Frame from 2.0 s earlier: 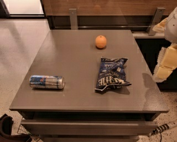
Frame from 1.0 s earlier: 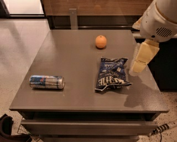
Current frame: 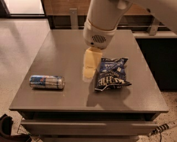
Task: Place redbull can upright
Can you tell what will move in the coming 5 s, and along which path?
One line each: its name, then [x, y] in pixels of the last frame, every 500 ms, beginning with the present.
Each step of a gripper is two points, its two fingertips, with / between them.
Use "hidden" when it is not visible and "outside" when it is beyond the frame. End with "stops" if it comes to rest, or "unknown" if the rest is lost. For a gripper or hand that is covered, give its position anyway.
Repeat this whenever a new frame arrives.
robot gripper with yellow fingers: [87, 80]/[91, 35] [77, 82]/[83, 37] [67, 83]/[74, 39] [59, 84]/[66, 42] [50, 87]/[58, 46] [43, 89]/[51, 49] [42, 93]/[50, 53] [41, 95]/[48, 57] [39, 96]/[47, 60] [42, 90]/[47, 72] [43, 87]/[46, 75]

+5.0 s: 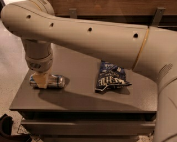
blue and silver Red Bull can: [47, 81] [47, 81] [47, 77] [48, 73] [50, 71] [53, 68] [56, 62] [55, 60] [48, 61] [40, 62] [32, 63]
robot gripper with yellow fingers: [43, 87]/[46, 75] [43, 87]/[46, 75] [43, 83]/[46, 71] [44, 79]/[48, 68] [46, 77]/[50, 65] [49, 73]/[52, 61] [52, 66]/[55, 55] [50, 64]/[53, 54] [43, 65]/[47, 54] [35, 67]/[39, 56] [27, 67]/[31, 57]

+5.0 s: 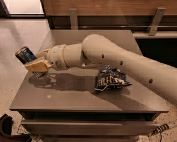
blue and silver Red Bull can: [32, 63] [36, 66] [40, 68] [41, 68] [40, 64] [38, 60] [35, 57] [38, 61] [41, 65] [42, 67] [44, 69]
blue potato chip bag: [112, 74] [112, 74] [112, 74] [112, 74] [112, 74] [112, 74] [112, 74] [113, 74] [115, 75] stops
robot gripper with yellow fingers: [27, 67]/[31, 57] [31, 70]/[35, 59] [35, 73]/[40, 62] [36, 72]/[40, 62] [36, 69]/[40, 59] [35, 65]/[39, 55] [31, 62]/[36, 52] [34, 66]/[38, 55] [37, 71]/[41, 59] [38, 73]/[43, 61] [40, 74]/[45, 63]

